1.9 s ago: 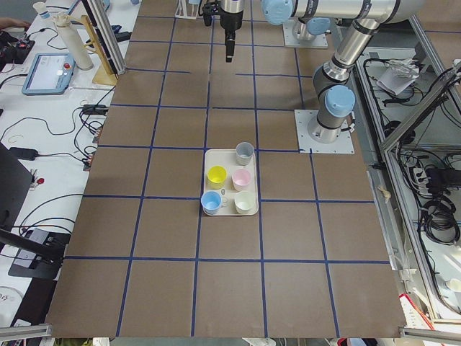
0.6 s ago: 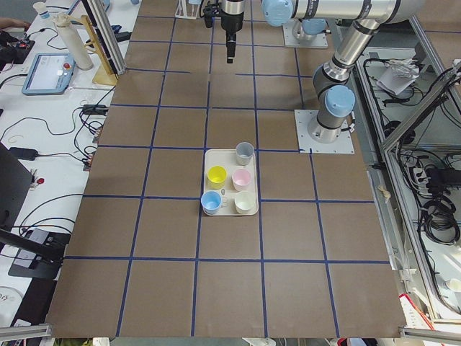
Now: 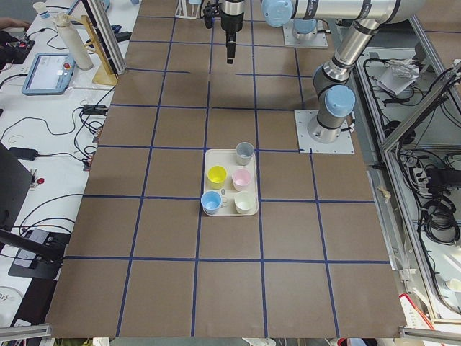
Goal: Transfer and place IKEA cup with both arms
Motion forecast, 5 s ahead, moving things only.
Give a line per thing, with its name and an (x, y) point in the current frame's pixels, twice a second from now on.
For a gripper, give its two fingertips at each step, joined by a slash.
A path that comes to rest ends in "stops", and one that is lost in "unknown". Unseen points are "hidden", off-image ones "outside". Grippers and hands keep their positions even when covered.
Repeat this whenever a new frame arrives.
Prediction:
robot's left gripper: (230, 64)/(229, 49) (230, 64)/(229, 49) (230, 64)/(229, 49) (230, 64)/(229, 49) (230, 64)/(229, 50) (228, 66)/(228, 51) (227, 62)/(227, 45) (227, 60)/(229, 43) (228, 56)/(230, 36) (229, 54)/(230, 33) (230, 52)/(231, 30)

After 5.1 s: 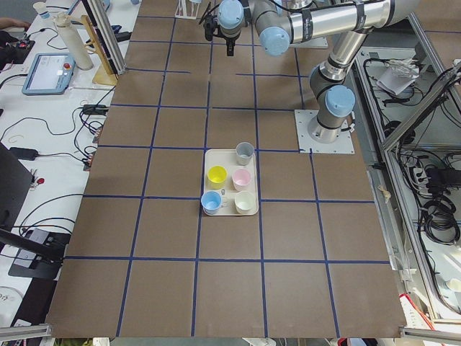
robot's left gripper: (230, 51)/(231, 28) (231, 47)/(231, 25) (229, 41)/(229, 18) (231, 29)/(228, 6) (230, 22)/(226, 0) (230, 20)/outside (230, 15)/outside (230, 12)/outside (233, 8)/outside (235, 4)/outside (235, 2)/outside
robot's right gripper: outside outside outside outside outside outside outside outside outside/(234, 3) outside/(238, 4) outside/(238, 5)

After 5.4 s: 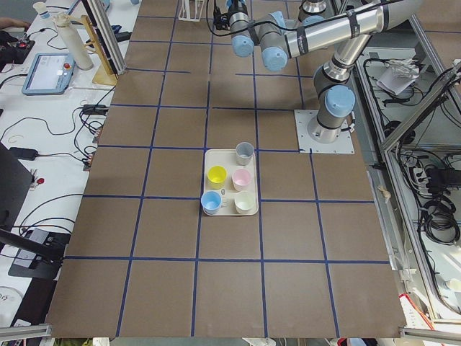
light blue cup: (234, 2) (235, 2) (235, 2) (236, 1) hidden hidden hidden (221, 114) (216, 130) (212, 145) (214, 149)
robot's left gripper: (235, 0)/outside outside outside outside (225, 8)/(225, 7) (218, 41)/(217, 41) (219, 79)/(219, 79) (225, 113)/(225, 113) (220, 129)/(220, 128) (216, 142)/(216, 142) (219, 152)/(220, 152)
robot's right gripper: outside/(238, 5) outside/(240, 5) outside/(240, 4) outside/(234, 2) outside/(236, 3) (233, 2)/(232, 7) (227, 10)/(224, 4) outside outside stops

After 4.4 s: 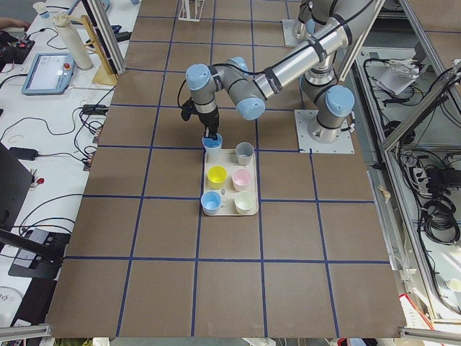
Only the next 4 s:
light blue cup: (212, 144) (213, 148) (215, 152) stops
robot's left gripper: (216, 141)/(216, 140) (219, 152)/(220, 151) (220, 153)/(220, 153) (220, 152)/(220, 150) (218, 154)/(221, 139) (213, 137)/(218, 119) (212, 93)/(218, 77) (227, 69)/(231, 55) (235, 66)/(238, 52)

